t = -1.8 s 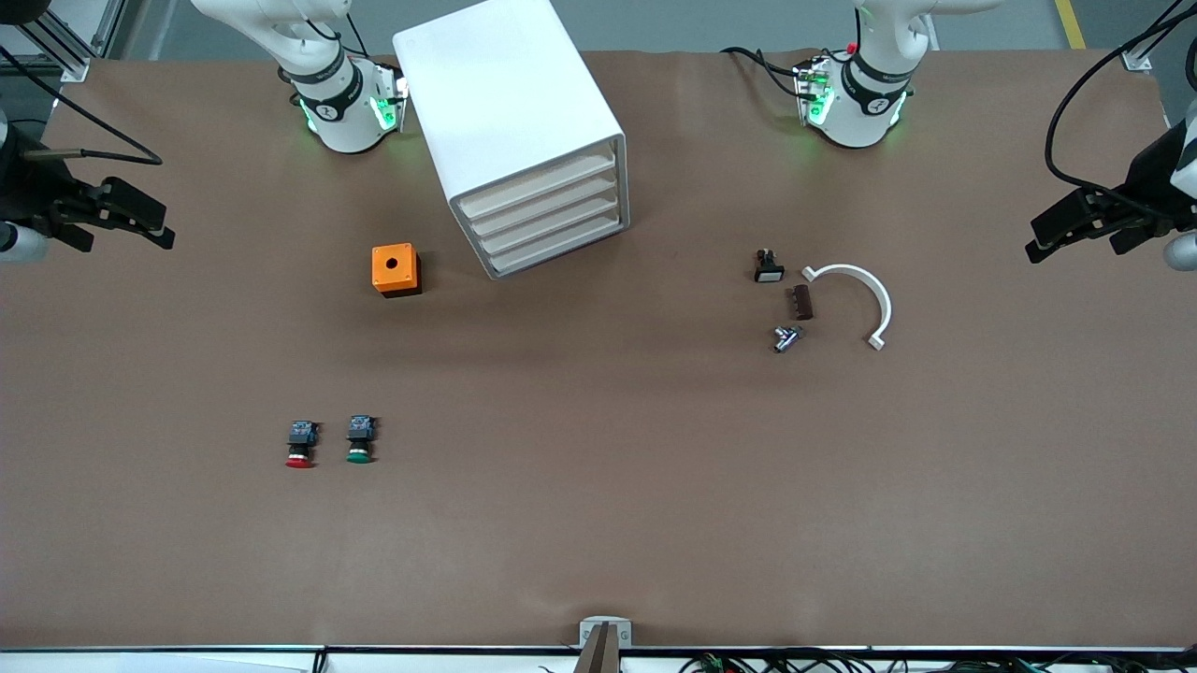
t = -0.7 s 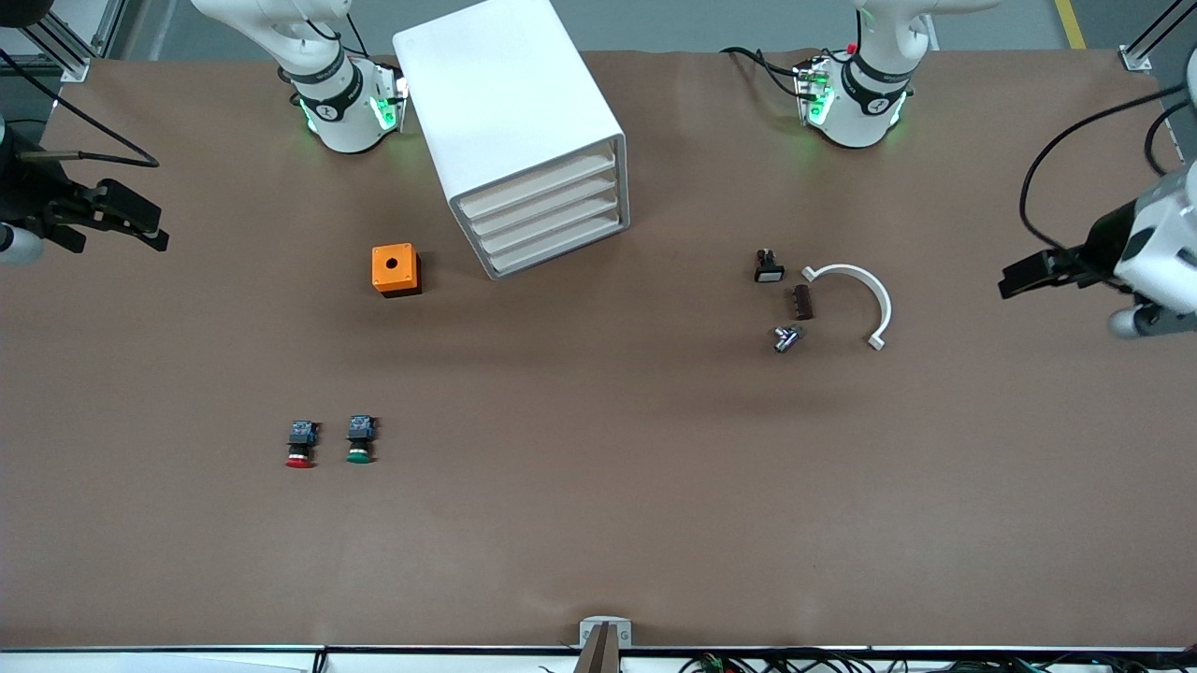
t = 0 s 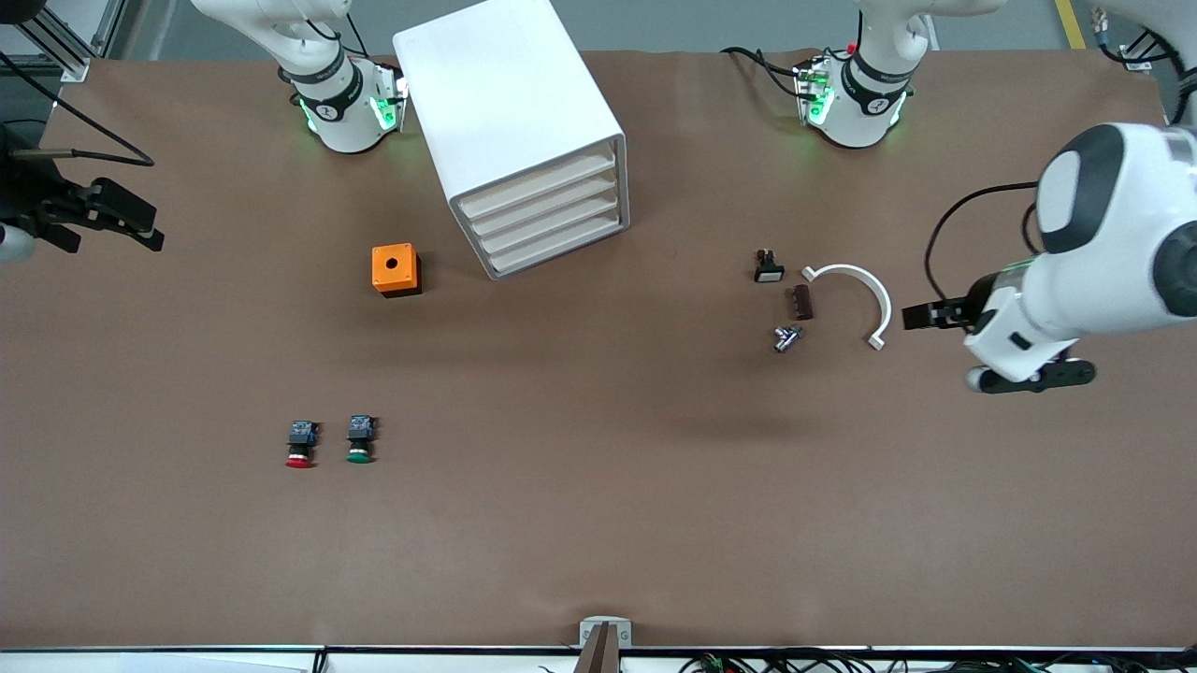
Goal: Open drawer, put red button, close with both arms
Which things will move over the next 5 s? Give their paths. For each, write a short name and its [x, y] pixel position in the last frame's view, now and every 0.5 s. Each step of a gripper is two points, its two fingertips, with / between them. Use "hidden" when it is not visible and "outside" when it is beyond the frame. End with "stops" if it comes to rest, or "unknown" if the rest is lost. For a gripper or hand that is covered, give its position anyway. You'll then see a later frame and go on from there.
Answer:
red push button: [301, 443] [301, 443] [301, 443] [301, 443] [301, 443] [301, 443] [301, 443] [301, 443] [301, 443] [279, 431] [275, 395]
robot's left gripper: [906, 321]/[969, 314] [821, 317]/[881, 301] [748, 317]/[793, 280] [695, 322]/[722, 272] [662, 319]/[670, 272] [631, 311]/[631, 274] [600, 284]/[598, 250] [581, 242]/[579, 226] [580, 217]/[578, 201] [571, 192]/[569, 178] [566, 175]/[566, 170]
robot's right gripper: [81, 246]/[158, 244] [82, 255]/[159, 253] [128, 319]/[196, 319] [176, 378]/[237, 380] [240, 420]/[292, 424] [266, 436]/[316, 439] [276, 435]/[324, 438] [283, 435]/[323, 437] [295, 437]/[315, 438] [274, 420]/[295, 424] [272, 381]/[293, 391]

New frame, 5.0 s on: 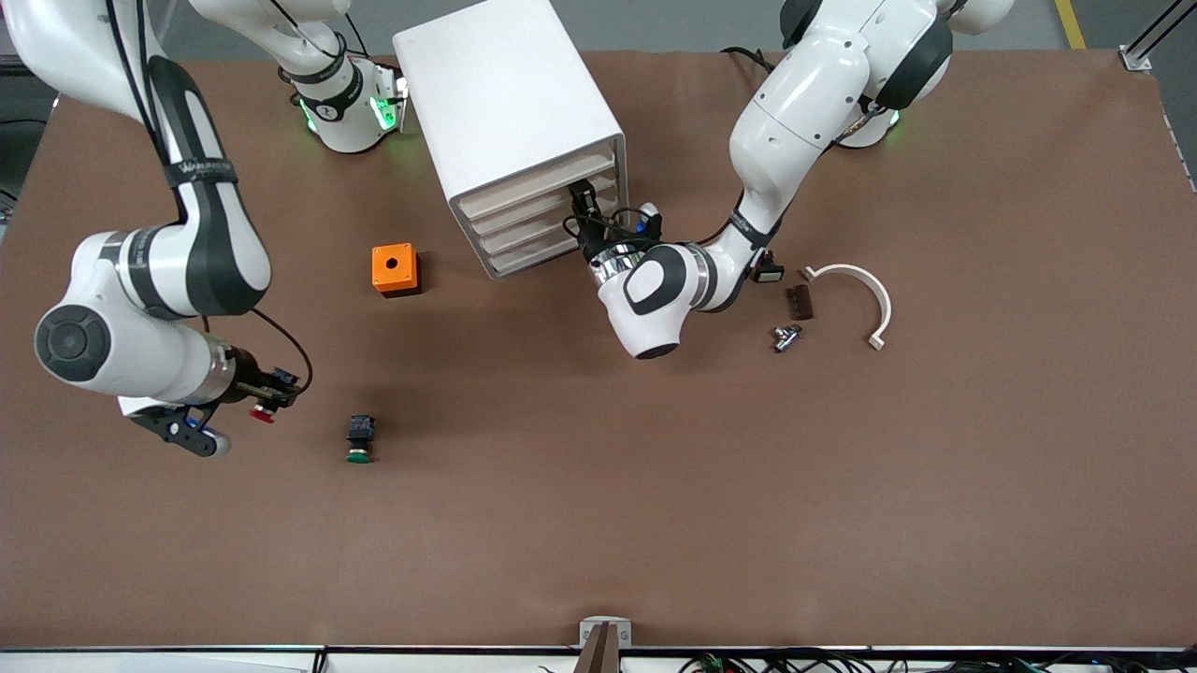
red push button: [273, 396] [341, 353] [402, 321] [463, 288] [524, 256] [556, 251] [589, 246] [601, 250] stops
white cabinet drawer: [518, 163] [518, 163] [532, 185] [546, 208] [559, 230] [560, 236] stops
robot's left gripper: [566, 175]/[566, 169] [570, 179]/[569, 176] [581, 201]/[581, 199] [601, 234]/[600, 232] [613, 254]/[612, 252] [618, 275]/[617, 266] [617, 294]/[622, 263] [625, 323]/[640, 279] [632, 348]/[657, 298] [635, 358]/[666, 310] [637, 371]/[675, 331]
robot's right gripper: [271, 382]/[292, 392] [341, 336]/[359, 351] [418, 297]/[434, 315] [476, 263]/[490, 281] [531, 243]/[544, 262] [572, 236]/[584, 254] [595, 232]/[606, 250] [605, 234]/[617, 253] [586, 232]/[614, 273] [488, 272]/[529, 311] [332, 284]/[387, 314]

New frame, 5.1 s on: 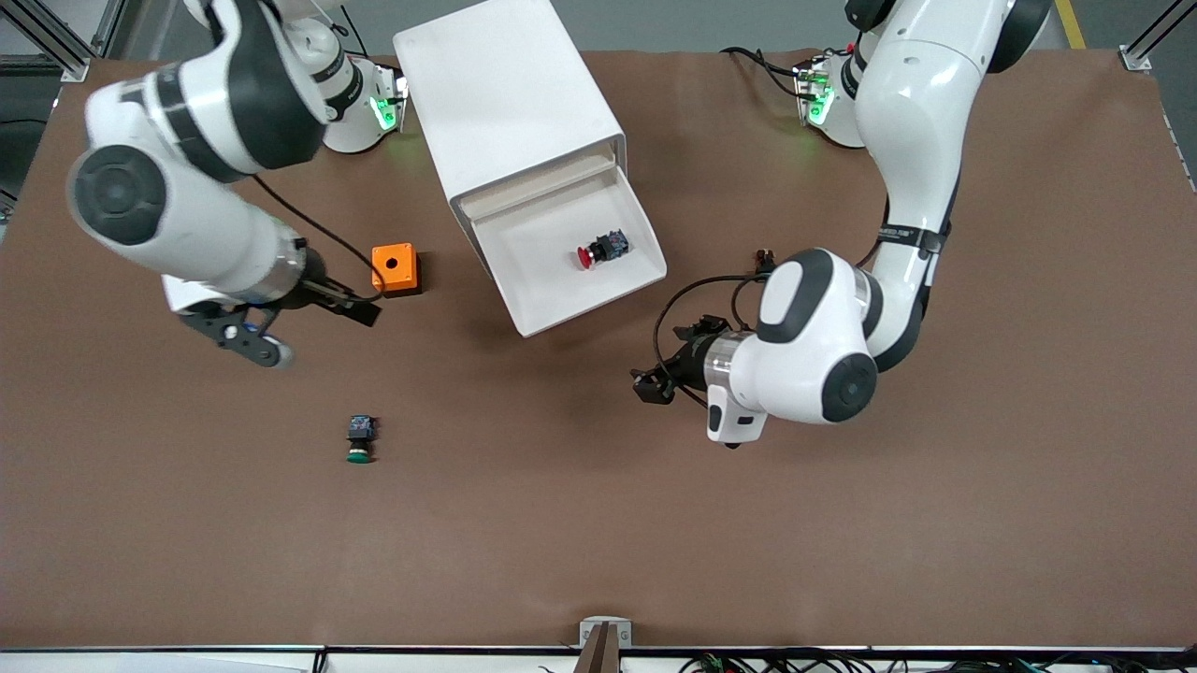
white cabinet drawer: [561, 243] [561, 243] [561, 243] [561, 243] [558, 236] [549, 218] [536, 195] [526, 178] [519, 165] stops
robot's left gripper: [634, 374]/[673, 334] [611, 376]/[655, 344] [600, 364]/[646, 337] [586, 342]/[633, 320] [572, 321]/[620, 301] [559, 300]/[607, 282] [547, 279]/[594, 259] [535, 263]/[581, 242] [522, 243]/[566, 221] [518, 236]/[561, 211] [518, 236]/[561, 211]
robot's right gripper: [316, 285]/[372, 314] [191, 296]/[254, 307] [110, 304]/[179, 308] [106, 302]/[176, 305] [81, 304]/[154, 308] [104, 292]/[177, 293] [97, 284]/[171, 286] [101, 284]/[176, 284] [110, 282]/[185, 282] [86, 276]/[159, 280] [96, 258]/[168, 266]

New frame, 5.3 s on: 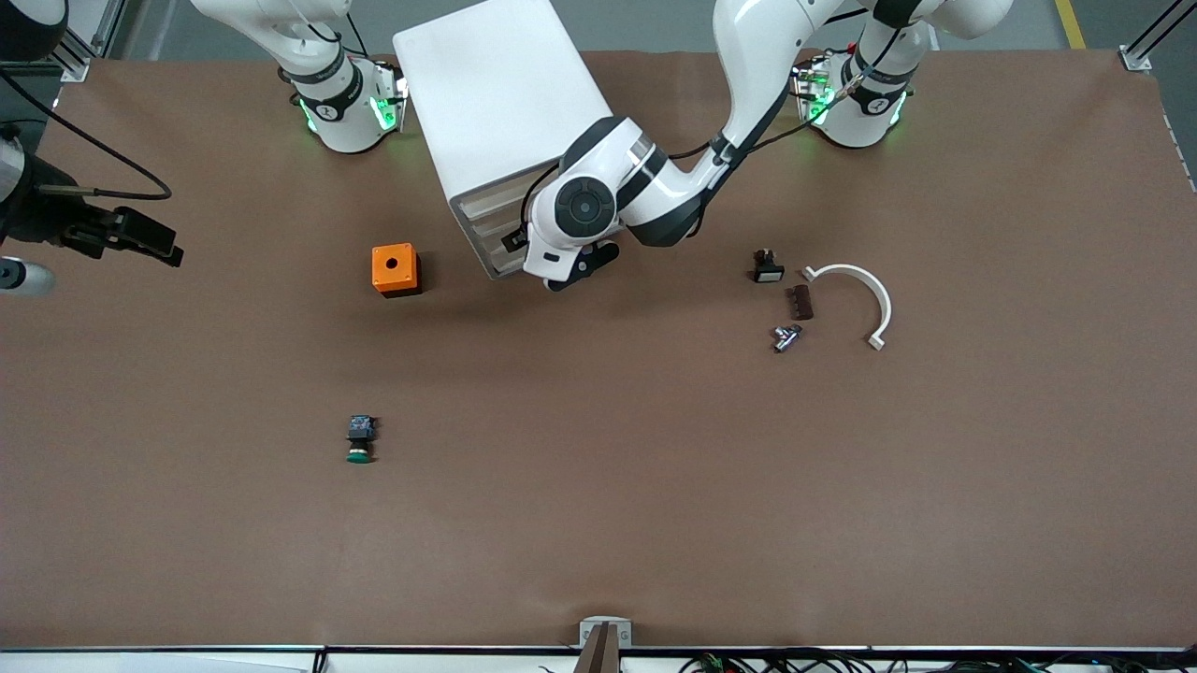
robot's left gripper: [517, 236]/[560, 212] [533, 271]/[578, 242] [637, 276]/[692, 249] [830, 274]/[887, 257] [918, 298]/[974, 284] [966, 299]/[1022, 289] [979, 294]/[1035, 287] [990, 300]/[1045, 291] [987, 281]/[1047, 275] [987, 259]/[1055, 257] [985, 257]/[1056, 256]

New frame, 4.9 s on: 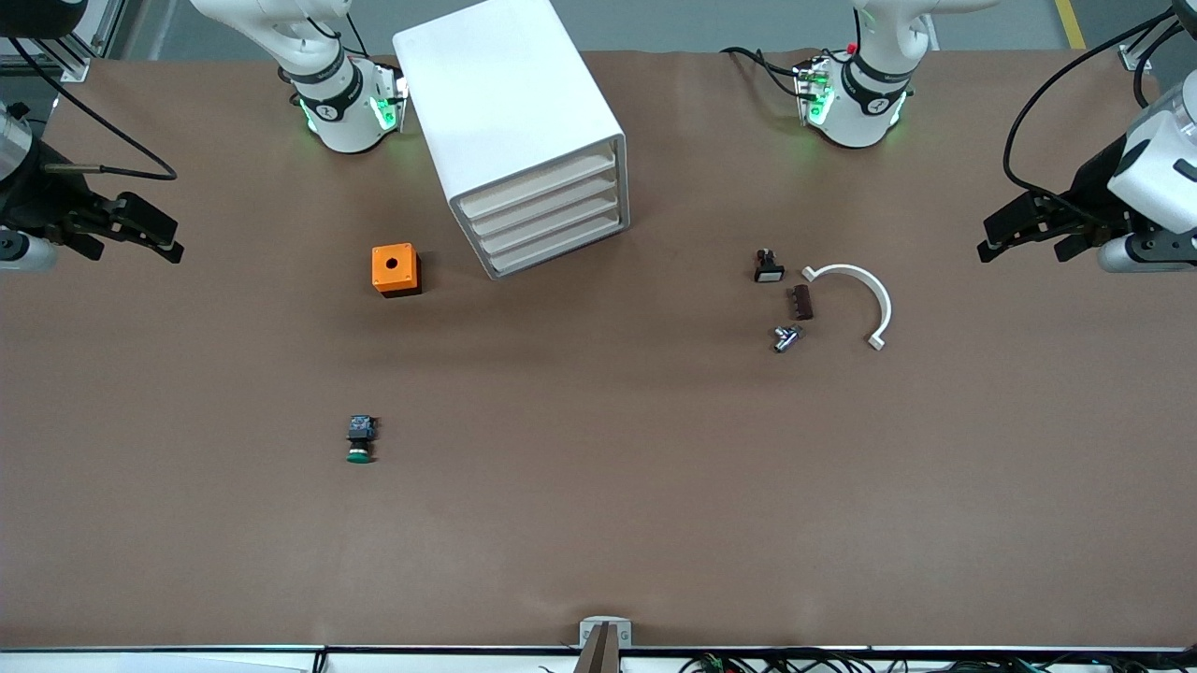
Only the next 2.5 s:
robot's left gripper: [983, 257]/[1053, 256] [1006, 265]/[1080, 263] stops

